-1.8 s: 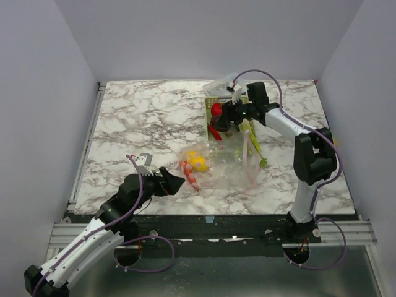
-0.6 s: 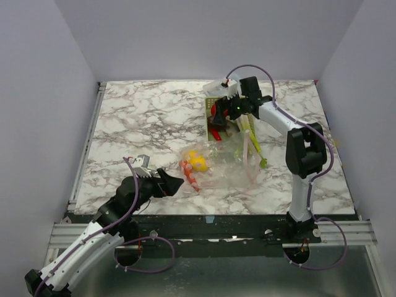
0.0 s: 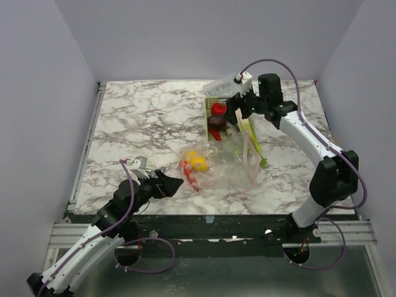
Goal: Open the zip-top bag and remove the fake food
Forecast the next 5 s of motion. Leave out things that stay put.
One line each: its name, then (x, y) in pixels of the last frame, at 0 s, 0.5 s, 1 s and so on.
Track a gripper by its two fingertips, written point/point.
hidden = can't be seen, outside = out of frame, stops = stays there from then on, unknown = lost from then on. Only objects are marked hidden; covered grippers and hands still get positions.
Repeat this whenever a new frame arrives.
clear zip-top bag: (222, 164) (222, 164) (222, 164) (222, 164) (222, 164) (218, 164) (214, 165) (210, 165) (208, 165) (207, 167) (208, 171)
yellow fake lemon: (197, 161) (197, 161) (197, 161) (197, 161) (197, 161) (195, 161) (191, 160) (188, 160) (194, 157) (199, 161) (203, 165)
orange fake carrot: (189, 174) (189, 174) (189, 174) (189, 174) (189, 174) (186, 174) (183, 174) (180, 174) (181, 171) (183, 171) (191, 177)
robot's left gripper: (168, 180)/(182, 180) (169, 180)/(183, 180) (170, 180)/(183, 180) (170, 181)/(183, 180) (172, 181)/(185, 179) (174, 177)/(185, 173) (172, 176)/(184, 170) (167, 157)/(181, 151) (175, 155)/(186, 150) (181, 160)/(186, 157) (188, 169)/(192, 167)
robot's right gripper: (222, 117)/(235, 105) (236, 130)/(248, 114) (252, 140)/(263, 126) (253, 156)/(261, 143) (251, 164)/(255, 154) (237, 168)/(239, 159) (224, 173)/(226, 164) (222, 171)/(225, 161) (217, 175)/(220, 165) (213, 180)/(215, 169) (209, 179)/(214, 166)

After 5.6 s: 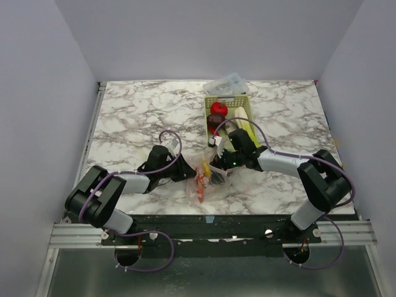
yellow fake lemon: (207, 169) (211, 167) (215, 165) (219, 162) (230, 156) (238, 148) (244, 139) (245, 132) (243, 125) (242, 117) (239, 112)
orange fake carrot: (200, 184) (198, 185) (194, 185) (190, 184) (187, 184) (186, 185) stops
robot's left gripper: (196, 174)/(198, 174) (198, 176)/(199, 176) (190, 172)/(190, 172) (186, 173)/(186, 173) (183, 173)/(183, 173) (182, 173)/(182, 173) (182, 174)/(182, 174) (181, 174)/(181, 174) stops
robot's right gripper: (208, 182)/(215, 168) (210, 180)/(215, 170) (214, 178)/(217, 167) (225, 176)/(226, 164) (235, 171)/(236, 159) (242, 164)/(244, 153) (247, 154)/(250, 143) (245, 143)/(251, 134) (241, 138)/(248, 133) (238, 129)/(246, 126) (237, 123)/(245, 120)

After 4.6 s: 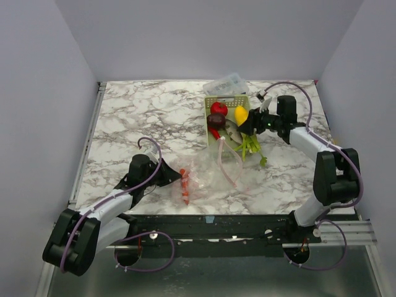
yellow fake lemon: (241, 116) (239, 111) (237, 106) (234, 106) (232, 111) stops
robot's left gripper: (180, 175)/(181, 174) (178, 175)/(181, 174) (176, 175)/(182, 174) (170, 175)/(180, 173) (168, 178)/(179, 176) (168, 182)/(179, 180) (170, 183)/(181, 182) (173, 185)/(183, 183) (174, 184)/(184, 182) (177, 185)/(185, 183) (184, 185)/(187, 184)
robot's right gripper: (238, 128)/(245, 125) (237, 123)/(245, 120) (235, 119)/(243, 116) (229, 118)/(238, 115) (233, 117)/(247, 110) (237, 148)/(244, 131) (240, 170)/(243, 152) (238, 177)/(238, 165) (231, 175)/(231, 166) (227, 178)/(227, 170) (225, 177)/(225, 170)

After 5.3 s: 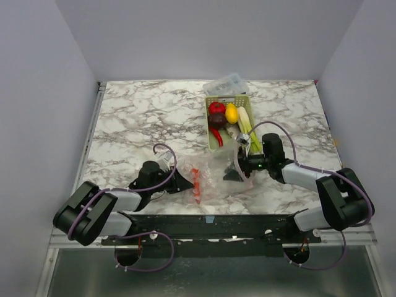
clear zip-top bag: (218, 175) (225, 177) (222, 178) (221, 179) (219, 179) (215, 181) (212, 182) (211, 181) (212, 178) (211, 177) (212, 173)
orange fake carrot: (196, 185) (205, 188) (210, 190) (209, 190) (206, 191) (203, 190) (201, 189) (202, 187) (205, 183) (208, 180) (216, 170)
robot's left gripper: (192, 184)/(193, 184) (203, 188)/(203, 188) (209, 190)/(210, 189) (208, 190)/(209, 190) (201, 190)/(207, 189) (196, 187)/(202, 184) (190, 184)/(192, 183) (196, 181)/(196, 181) (200, 183)/(200, 183) (194, 181)/(194, 181) (184, 184)/(184, 184)
robot's right gripper: (223, 177)/(224, 172) (219, 179)/(221, 174) (211, 180)/(215, 176) (210, 180)/(214, 176) (207, 183)/(212, 179) (202, 186)/(207, 180) (199, 188)/(205, 179) (198, 186)/(204, 177) (201, 181)/(203, 178) (203, 177)/(205, 173) (210, 168)/(212, 164)

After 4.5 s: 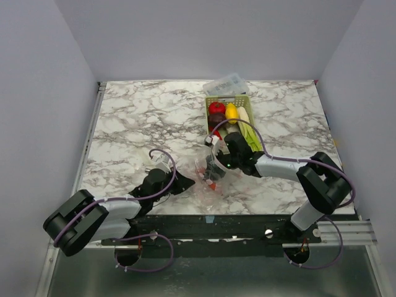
orange fake carrot: (208, 179) (217, 170) (224, 163) (228, 159) (229, 160) (229, 162) (229, 164) (230, 166) stops
robot's left gripper: (193, 181)/(193, 181) (184, 184)/(184, 184) (182, 183)/(182, 183) (181, 181)/(181, 181) (180, 182)/(180, 182) (178, 180)/(178, 180) (177, 184)/(181, 182) (172, 175)/(184, 176) (172, 172)/(187, 175) (168, 172)/(183, 175) (189, 162)/(201, 174)
robot's right gripper: (203, 176)/(205, 173) (210, 168)/(212, 164) (221, 157)/(223, 153) (225, 155)/(226, 152) (225, 155)/(225, 152) (225, 158)/(226, 154) (226, 158)/(227, 154) (226, 162)/(227, 158) stops

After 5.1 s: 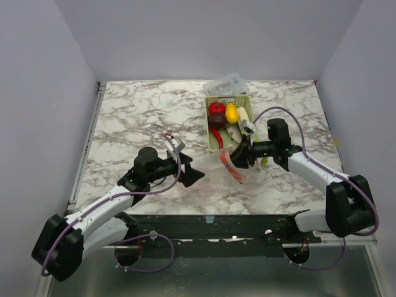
orange fake carrot: (231, 167) (231, 168) (232, 167) (231, 165) (234, 154) (235, 124) (235, 128) (234, 132) (234, 135) stops
robot's left gripper: (193, 160)/(204, 173) (203, 161)/(212, 174) (202, 167)/(202, 167) (198, 170)/(198, 170) (198, 170)/(198, 170) (198, 168)/(198, 168) (197, 169)/(197, 169) (197, 167)/(197, 167) (196, 168)/(196, 168) (197, 171)/(197, 171) (193, 162)/(193, 162)
robot's right gripper: (227, 164)/(227, 160) (227, 165)/(227, 161) (227, 165)/(227, 161) (227, 161)/(228, 157) (230, 151)/(230, 148) (234, 118)/(237, 117) (242, 120)/(246, 121) (240, 121)/(248, 123) (239, 118)/(251, 120) (235, 131)/(248, 119) (242, 147)/(250, 131)

